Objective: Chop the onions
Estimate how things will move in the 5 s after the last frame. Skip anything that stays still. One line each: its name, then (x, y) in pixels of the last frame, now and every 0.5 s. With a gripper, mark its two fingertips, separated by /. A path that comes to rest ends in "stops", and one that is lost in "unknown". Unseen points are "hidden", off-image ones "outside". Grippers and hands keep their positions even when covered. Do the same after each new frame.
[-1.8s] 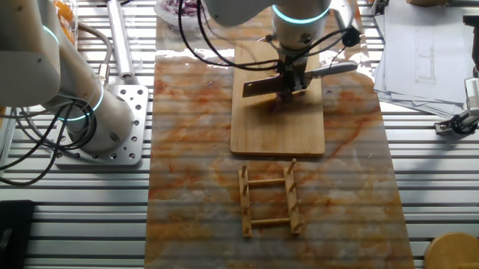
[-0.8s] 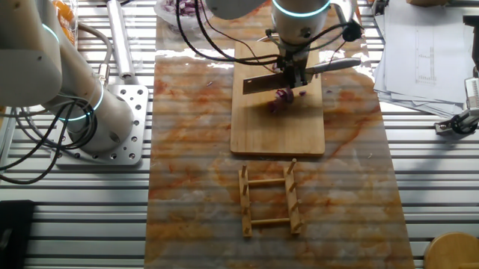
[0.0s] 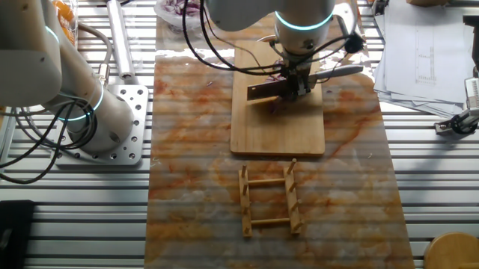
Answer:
gripper: (294, 89)/(294, 89) (294, 89)/(294, 90) (294, 86)/(294, 86) (294, 89)/(295, 89) (293, 92)/(293, 92) (294, 91)/(294, 92) (291, 87)/(291, 88) (293, 93)/(294, 93) (290, 98)/(290, 99) (291, 99)/(291, 99) (295, 95)/(296, 95)

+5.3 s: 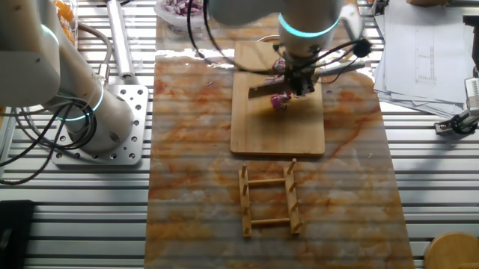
steel cleaver: (302, 80) (302, 78) (301, 80) (300, 79) (297, 70) (298, 70) (298, 75) (296, 72) stops
gripper: (295, 88)/(295, 88) (296, 84)/(296, 84) (295, 86)/(295, 86) (293, 87)/(293, 88) (290, 74)/(290, 74) (292, 77)/(292, 77) (291, 84)/(291, 84) (288, 75)/(288, 76) (290, 73)/(290, 74) (288, 80)/(288, 80) (288, 80)/(288, 80)

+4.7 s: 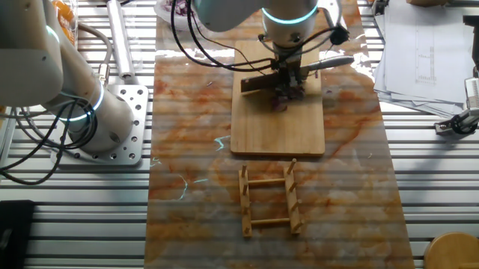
steel cleaver: (293, 75) (295, 66) (296, 60) (296, 55) (295, 55) (294, 55) (293, 59) (293, 55) (293, 50) stops
gripper: (287, 84)/(287, 84) (287, 71)/(287, 72) (290, 67)/(290, 67) (290, 61)/(290, 61) (288, 62)/(288, 62) (287, 64)/(287, 64) (287, 67)/(287, 68) (284, 63)/(284, 63) (286, 57)/(286, 57) stops

